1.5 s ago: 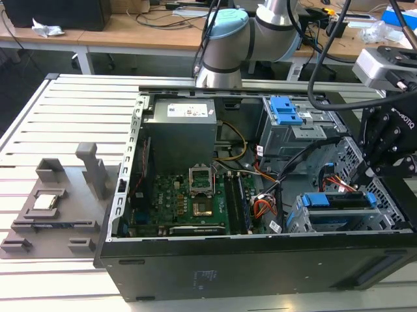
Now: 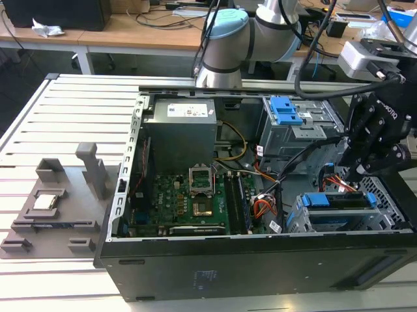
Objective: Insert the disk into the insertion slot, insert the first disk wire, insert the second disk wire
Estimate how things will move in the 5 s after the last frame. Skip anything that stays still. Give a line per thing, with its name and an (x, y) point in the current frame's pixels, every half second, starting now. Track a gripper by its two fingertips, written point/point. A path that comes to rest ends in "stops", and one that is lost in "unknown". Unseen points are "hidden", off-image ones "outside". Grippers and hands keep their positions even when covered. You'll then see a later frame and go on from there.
gripper: (347, 163)/(354, 176) (342, 159)/(349, 172) (340, 159)/(347, 172) (344, 164)/(351, 177) (346, 168)/(351, 177) (355, 183)/(355, 183) (356, 184)/(356, 185) (356, 184)/(356, 185) (354, 181)/(358, 188) (345, 168)/(350, 178) (339, 161)/(344, 171)

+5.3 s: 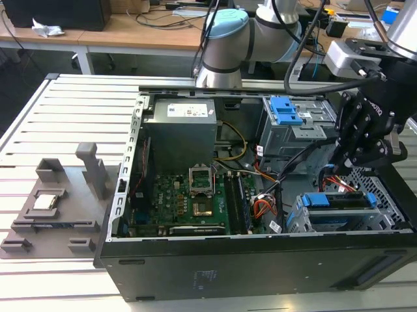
black SATA cable with blue connector: (327, 172) (327, 172) (327, 172) (326, 172) (325, 172) (327, 177) (331, 185) (332, 188) (334, 191) (335, 193) (336, 194)
gripper: (337, 160)/(341, 170) (330, 160)/(335, 170) (326, 162)/(330, 171) (327, 164)/(329, 169) (328, 165)/(329, 168) (332, 175)/(333, 177) (336, 181)/(337, 184) (337, 182)/(338, 184) (340, 187)/(341, 190) stops

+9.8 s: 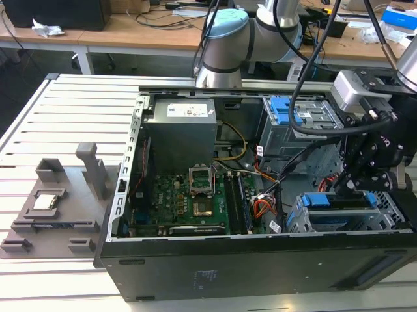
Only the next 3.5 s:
gripper: (343, 185)/(345, 188) (343, 185)/(344, 188) (342, 187)/(344, 190) (343, 189)/(344, 192) (342, 190)/(344, 193) (341, 188)/(344, 195) (345, 180)/(348, 188) (350, 175)/(351, 175)

